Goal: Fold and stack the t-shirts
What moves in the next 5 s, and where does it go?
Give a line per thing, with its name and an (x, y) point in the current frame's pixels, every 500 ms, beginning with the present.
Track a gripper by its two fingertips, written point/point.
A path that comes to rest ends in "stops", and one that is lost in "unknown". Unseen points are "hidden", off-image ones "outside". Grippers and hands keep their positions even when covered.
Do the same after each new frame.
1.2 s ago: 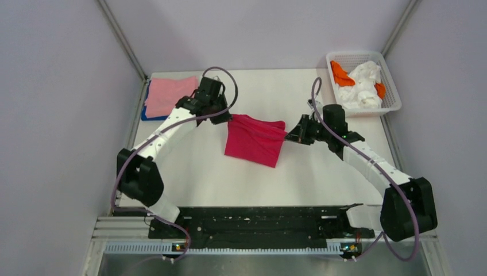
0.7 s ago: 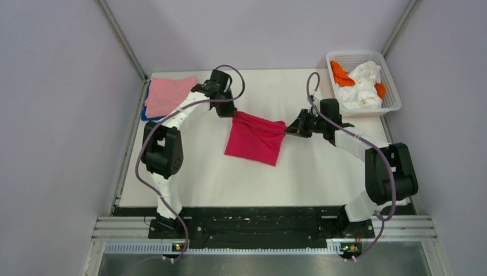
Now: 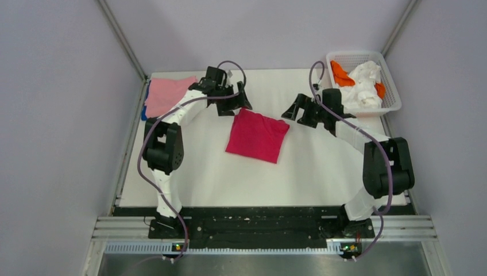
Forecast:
crimson t-shirt: (257, 136) (257, 136) (259, 134) (260, 133) (260, 133) (262, 134) (240, 124) (201, 97) (193, 88) (188, 82) (184, 86)
robot's left gripper: (235, 114)/(251, 108) (247, 114)/(261, 108) (241, 120)/(254, 112) (228, 116)/(244, 109) (225, 130)/(242, 124) (246, 128)/(250, 127) (227, 113)/(227, 113) (196, 83)/(196, 83) (189, 72)/(189, 72) (177, 58)/(177, 58) (175, 71)/(175, 71)
robot's right gripper: (282, 116)/(296, 121) (266, 121)/(277, 125) (270, 117)/(279, 123) (282, 95)/(296, 98) (309, 131)/(326, 135) (318, 134)/(336, 140) (319, 136)/(338, 142) (319, 136)/(338, 143) (319, 136)/(339, 143) (324, 136)/(344, 144) (327, 136)/(347, 145)

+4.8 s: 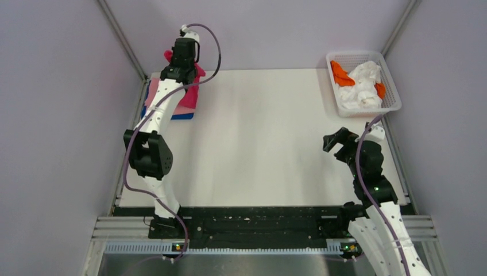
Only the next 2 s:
crimson t-shirt: (185, 82) (183, 92) (173, 96) stops
robot's left gripper: (175, 67)/(175, 67) (171, 77)/(171, 77) (145, 79)/(165, 80) (148, 80)/(169, 75) (190, 125)/(208, 118)

